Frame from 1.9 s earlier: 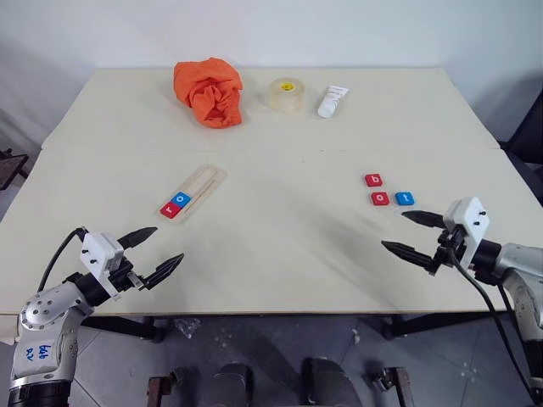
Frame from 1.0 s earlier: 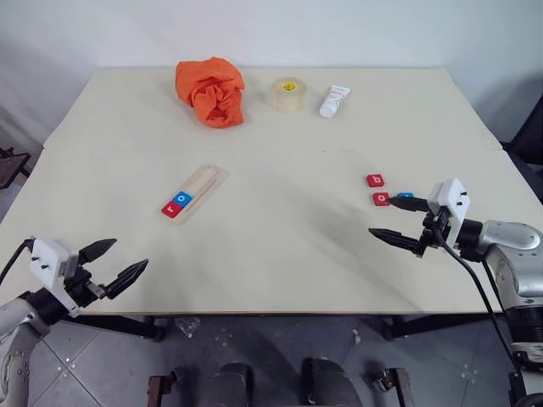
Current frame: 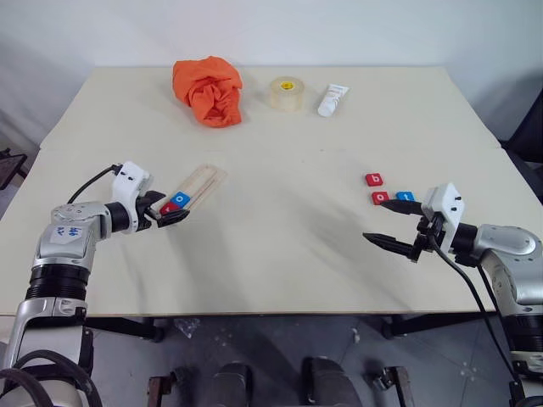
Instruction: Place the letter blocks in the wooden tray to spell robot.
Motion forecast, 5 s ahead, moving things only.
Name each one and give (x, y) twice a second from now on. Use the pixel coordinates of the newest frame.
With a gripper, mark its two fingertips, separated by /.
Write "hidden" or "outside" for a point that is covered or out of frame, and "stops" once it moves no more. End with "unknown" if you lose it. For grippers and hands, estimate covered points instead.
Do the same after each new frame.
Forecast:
wooden tray: (191, 194) (192, 194) (191, 194) (190, 194) (192, 194) (195, 194) (214, 193) (274, 207) (307, 242) (311, 252) (313, 253)
red letter r block: (170, 209) (170, 209) (170, 209) (169, 210) (171, 210) (173, 209) (191, 207) (243, 216) (272, 240) (277, 247) (279, 247)
blue letter o block: (180, 199) (181, 199) (180, 199) (179, 200) (181, 200) (183, 199) (202, 198) (258, 210) (290, 239) (294, 248) (296, 248)
left gripper: (166, 196)/(190, 211) (170, 197)/(193, 213) (168, 198)/(191, 214) (164, 188)/(189, 204) (166, 191)/(190, 207) (169, 199)/(192, 215) (187, 198)/(208, 216) (246, 204)/(256, 230) (277, 229)/(281, 258) (282, 233)/(284, 269) (268, 209)/(274, 247)
right gripper: (379, 203)/(362, 234) (379, 199)/(362, 230) (381, 196)/(362, 226) (375, 192)/(358, 223) (373, 189)/(356, 220) (372, 187)/(356, 218) (372, 189)/(356, 219) (389, 202)/(373, 234) (408, 218)/(395, 252) (415, 220)/(399, 255) (446, 203)/(418, 225)

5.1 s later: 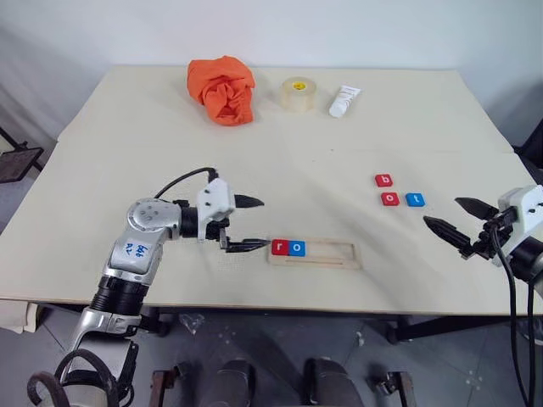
wooden tray: (314, 253) (312, 252) (311, 252) stops
red letter r block: (280, 247) (278, 247) (277, 247) (272, 247) (271, 247) (268, 248) (268, 248) (271, 248) stops
blue letter o block: (297, 248) (295, 248) (294, 248) (289, 248) (288, 248) (285, 248) (285, 248) stops
red letter b block: (384, 181) (381, 180) (379, 179) (373, 177) (372, 176) (367, 175) (365, 174) (378, 188) (392, 247) (389, 250) (389, 252)
red letter o block: (390, 198) (388, 198) (385, 198) (380, 196) (379, 195) (374, 193) (374, 194) (378, 196) stops
blue letter t block: (415, 199) (412, 198) (411, 198) (405, 196) hidden hidden hidden hidden (404, 196) stops
left gripper: (265, 203)/(271, 242) (248, 223)/(251, 263) (248, 224)/(249, 263) (252, 215)/(255, 257) (250, 221)/(254, 263) (249, 225)/(254, 266) (248, 222)/(253, 265) (244, 226)/(248, 268) (242, 224)/(244, 264) (245, 224)/(246, 265) (250, 234)/(249, 276)
right gripper: (454, 199)/(423, 217) (461, 217)/(428, 232) (473, 209)/(438, 225) (449, 172)/(415, 187) (408, 173)/(377, 183) (380, 175)/(354, 181) (377, 173)/(358, 177) (390, 187)/(370, 192) (405, 246)/(384, 252) (406, 244)/(387, 264) (400, 236)/(389, 267)

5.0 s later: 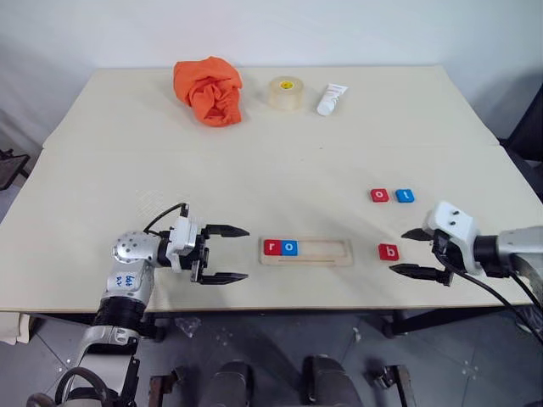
red letter b block: (389, 252) (388, 251) (369, 226) (318, 242) (311, 242) (308, 249) (311, 249) (308, 249) stops
left gripper: (250, 234)/(249, 276) (250, 237)/(249, 281) (249, 237)/(249, 281) (249, 236)/(248, 278) (231, 235)/(231, 278) (230, 231)/(232, 274) (231, 230)/(233, 273) (232, 228)/(235, 271) (233, 227)/(236, 270) (234, 226)/(238, 269) (237, 222)/(240, 264)
right gripper: (400, 236)/(389, 267) (389, 242)/(386, 260) (373, 218)/(369, 237) (320, 233)/(321, 252) (313, 232)/(314, 251) (307, 236)/(310, 262) (315, 234)/(316, 264) (322, 253)/(321, 257) (318, 249)/(317, 253) (327, 245)/(327, 248) (410, 218)/(389, 243)

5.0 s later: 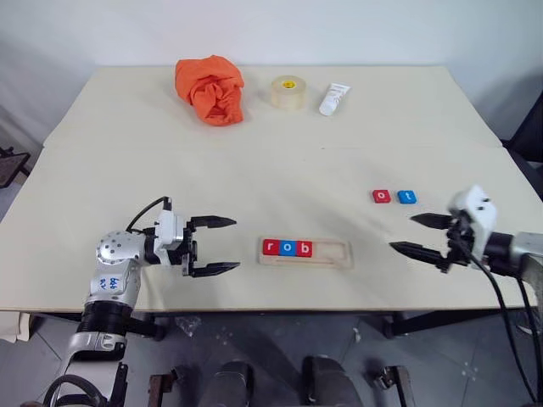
red letter o block: (381, 196) (380, 196) (381, 196) (379, 195) (380, 195) (379, 195) (369, 199) (382, 241) (380, 250) stops
left gripper: (237, 222)/(240, 264) (237, 220)/(239, 261) (236, 218)/(239, 258) (236, 219)/(238, 259) (232, 226)/(236, 267) (228, 226)/(234, 268) (228, 228)/(233, 270) (227, 226)/(232, 268) (227, 226)/(232, 267) (229, 222)/(233, 264) (226, 229)/(231, 271)
right gripper: (410, 218)/(389, 243) (454, 215)/(421, 231) (447, 206)/(413, 221) (425, 184)/(392, 198) (388, 188)/(356, 195) (386, 192)/(356, 198) (379, 197)/(361, 202) (394, 240)/(372, 243) (400, 247)/(362, 248) (389, 234)/(369, 263) (381, 238)/(373, 264)

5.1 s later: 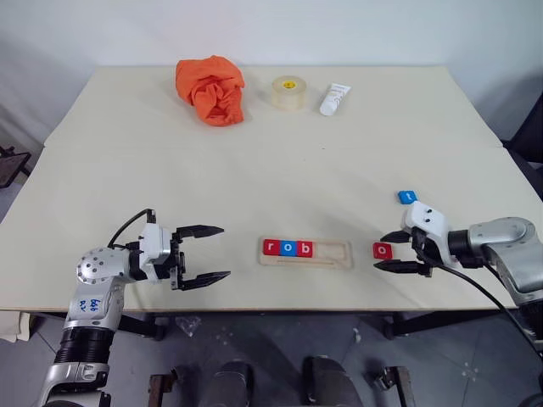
red letter o block: (383, 251) (368, 251) (330, 246) (324, 249) (322, 249) (322, 250) (319, 249) (322, 249) (319, 248) stops
left gripper: (225, 230)/(231, 272) (224, 229)/(231, 271) (225, 226)/(232, 267) (223, 227)/(231, 269) (221, 226)/(230, 267) (222, 223)/(230, 265) (224, 222)/(232, 263) stops
right gripper: (379, 239)/(373, 265) (369, 243)/(365, 260) (330, 236)/(328, 255) (323, 239)/(322, 261) (319, 236)/(319, 268) (328, 243)/(327, 260) (333, 247)/(331, 253) (367, 223)/(360, 246) (413, 220)/(392, 237) (458, 218)/(425, 229) (441, 205)/(412, 212)

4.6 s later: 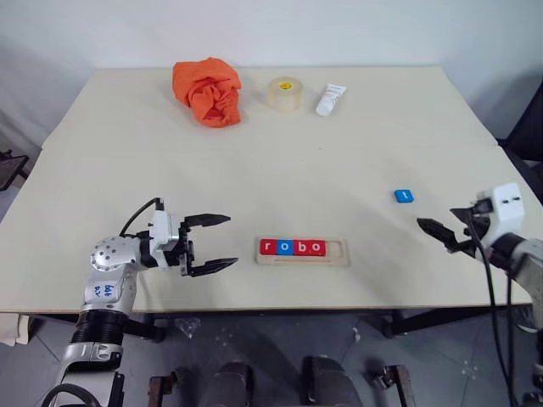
blue letter t block: (404, 196) (410, 199) (416, 202) (417, 205) hidden (378, 252) (377, 252) (366, 247) (347, 243) (337, 248) (335, 248)
left gripper: (231, 218)/(238, 259) (227, 220)/(235, 261) (223, 223)/(232, 264) (226, 224)/(232, 265) (229, 223)/(233, 265) (231, 225)/(235, 267) (231, 228)/(234, 271) (228, 231)/(232, 273) stops
right gripper: (450, 209)/(417, 219) (439, 204)/(411, 210) (428, 198)/(405, 202) (411, 214)/(389, 217) (390, 235)/(366, 245) (384, 235)/(363, 259) (380, 240)/(370, 264) (366, 238)/(363, 256) (346, 233)/(345, 252) (335, 239)/(335, 258) (333, 239)/(333, 258)

